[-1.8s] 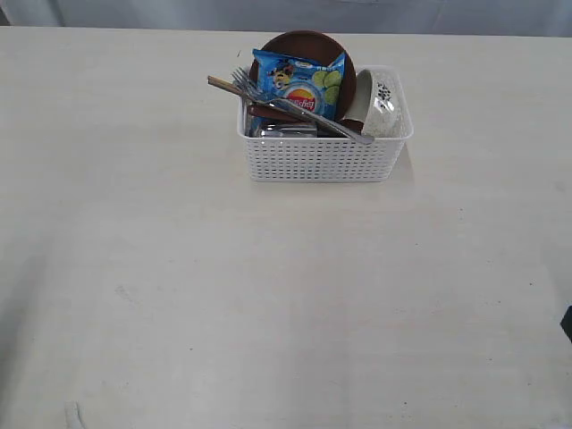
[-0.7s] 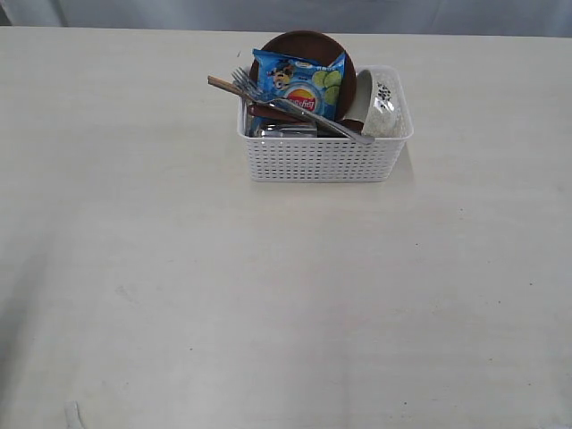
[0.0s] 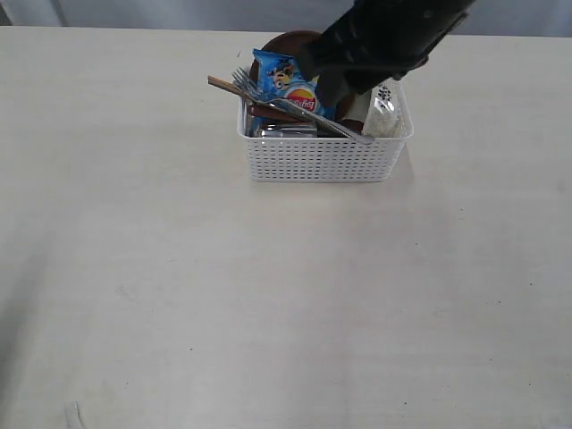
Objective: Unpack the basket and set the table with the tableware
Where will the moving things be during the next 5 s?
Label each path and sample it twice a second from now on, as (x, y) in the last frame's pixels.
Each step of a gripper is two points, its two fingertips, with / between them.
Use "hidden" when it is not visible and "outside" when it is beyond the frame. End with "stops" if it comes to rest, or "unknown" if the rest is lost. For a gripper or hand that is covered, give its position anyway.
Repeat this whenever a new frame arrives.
silver fork: (299, 106) (299, 106) (299, 106) (299, 106) (300, 101) (301, 94) (306, 71) (308, 66) (259, 146) (245, 166) (231, 187)
robot's right gripper: (317, 102)/(352, 89) (291, 119)/(320, 104) (288, 111)/(315, 95) (290, 118)/(316, 102) (291, 135)/(317, 119) (303, 127)/(305, 125) (303, 85)/(305, 84) (298, 80)/(301, 79) (255, 163)/(258, 162) (217, 203)/(221, 202) (217, 201)/(220, 201)

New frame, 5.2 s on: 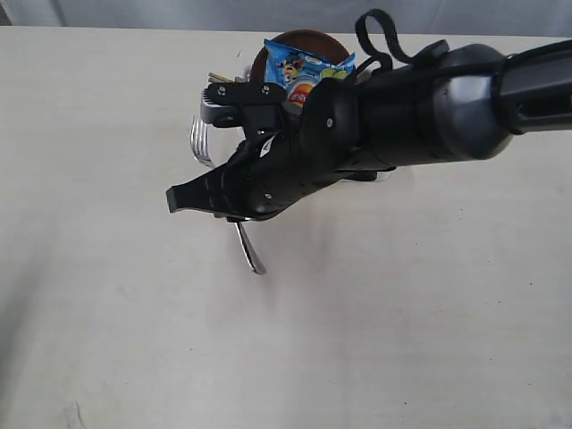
silver fork: (225, 195) (231, 218) (231, 229) (229, 236) (228, 240) (227, 241) (221, 249) (212, 270) (210, 275) stops
robot's right gripper: (219, 209)/(222, 208) (223, 226)/(226, 226) (220, 246)/(238, 244) (191, 232)/(224, 226) (210, 230)/(242, 216) (218, 243)/(246, 228) (219, 248)/(222, 247) (206, 265)/(210, 265) (167, 195)/(213, 189) (254, 86)/(298, 81) (267, 80)/(310, 75)

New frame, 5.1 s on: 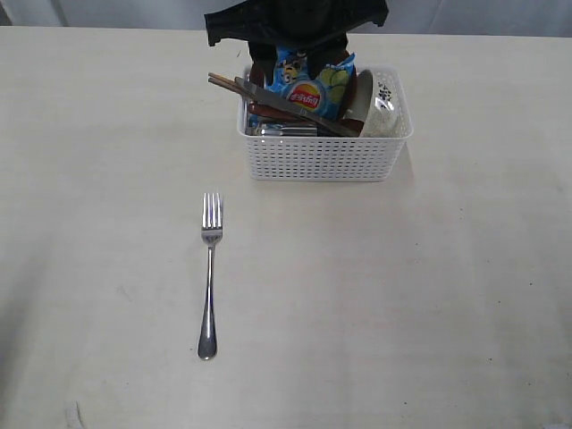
robot's right gripper: (267, 80)/(310, 75) (267, 89)/(309, 83) (265, 86)/(307, 80) (257, 79)/(299, 73) (260, 106)/(298, 95) (259, 117)/(295, 105) (280, 120)/(310, 101) (298, 118)/(298, 118) (289, 82)/(289, 82) (261, 112)/(284, 94) (281, 105)/(282, 104)

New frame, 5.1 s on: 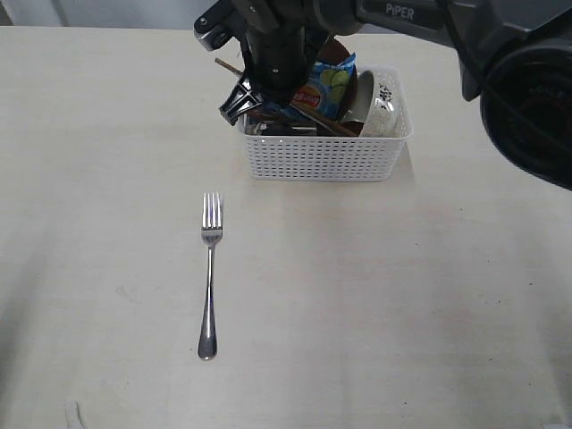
brown wooden chopstick: (285, 100) (285, 101) (285, 101) (283, 92) (290, 77) (299, 63) (353, 201) (459, 250) (447, 261) stops
robot's right gripper: (280, 102)/(281, 102) (261, 84)/(270, 77) (272, 117)/(295, 94) (284, 101)/(288, 97) (270, 53)/(275, 49) (267, 16)/(274, 13) (322, 159)/(329, 157) (447, 233)/(454, 233) (339, 81)/(368, 74) (263, 106)/(285, 91) (264, 110)/(282, 95)

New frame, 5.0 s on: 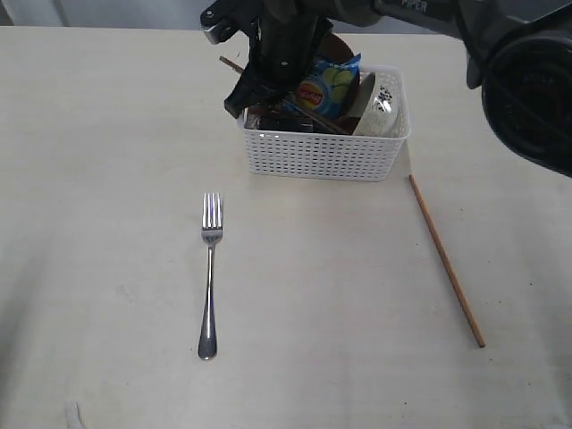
brown wooden chopstick: (287, 97) (285, 84) (291, 42) (336, 50) (444, 148) (492, 252) (511, 237) (537, 207) (541, 199) stops
silver table knife: (290, 102) (288, 92) (289, 78) (283, 97) (283, 97) (283, 97) (283, 97) (283, 97) (283, 96) (283, 95) (266, 71)
robot's right gripper: (264, 110)/(282, 95) (265, 86)/(269, 82) outside (293, 9)/(298, 6) (456, 128)/(462, 126) (439, 235)/(465, 231) (394, 106)/(424, 105) (271, 59)/(298, 54) (269, 104)/(292, 92) (278, 103)/(280, 101) (266, 68)/(267, 67)

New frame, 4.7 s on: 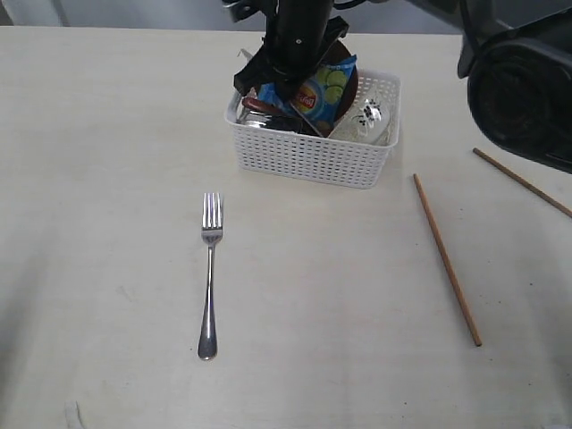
silver table knife: (282, 94) (254, 56) (226, 18) (188, 136) (150, 255) (165, 266) (180, 277) stops
robot's right gripper: (278, 99)/(279, 98) (257, 49)/(258, 48) outside (114, 49)/(116, 49) (143, 224)/(145, 224) (164, 247)/(166, 247) (175, 248)/(177, 248) (163, 247)/(188, 249) (157, 106)/(198, 100) (248, 103)/(273, 88) (260, 117)/(281, 99)

